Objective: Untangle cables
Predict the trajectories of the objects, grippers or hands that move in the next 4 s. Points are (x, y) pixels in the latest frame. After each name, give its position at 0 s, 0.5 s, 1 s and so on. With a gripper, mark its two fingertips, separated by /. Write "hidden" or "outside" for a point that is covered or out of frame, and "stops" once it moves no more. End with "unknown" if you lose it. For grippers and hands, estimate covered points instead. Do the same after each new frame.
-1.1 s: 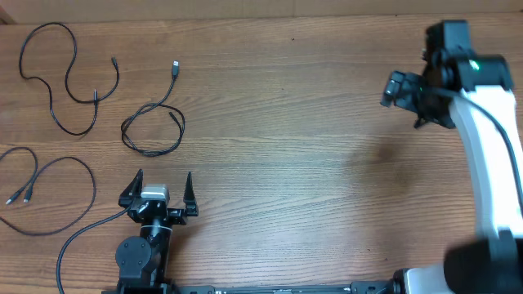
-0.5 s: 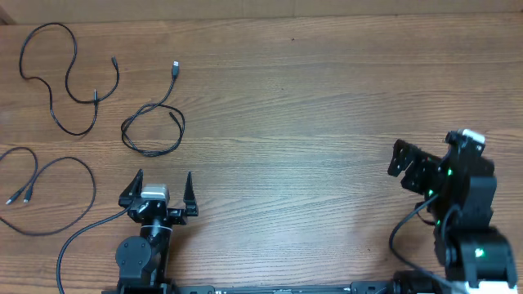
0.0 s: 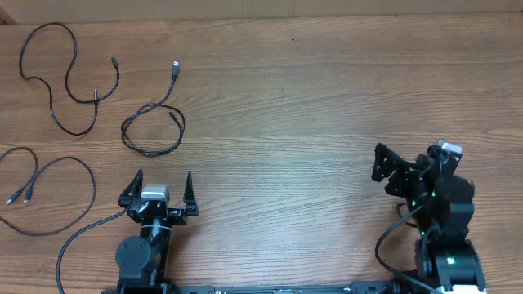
robot's right gripper: (381, 146)/(417, 155) (400, 150)/(438, 157) (397, 157)/(435, 163) (392, 160)/(432, 165) (387, 162)/(431, 163) stops

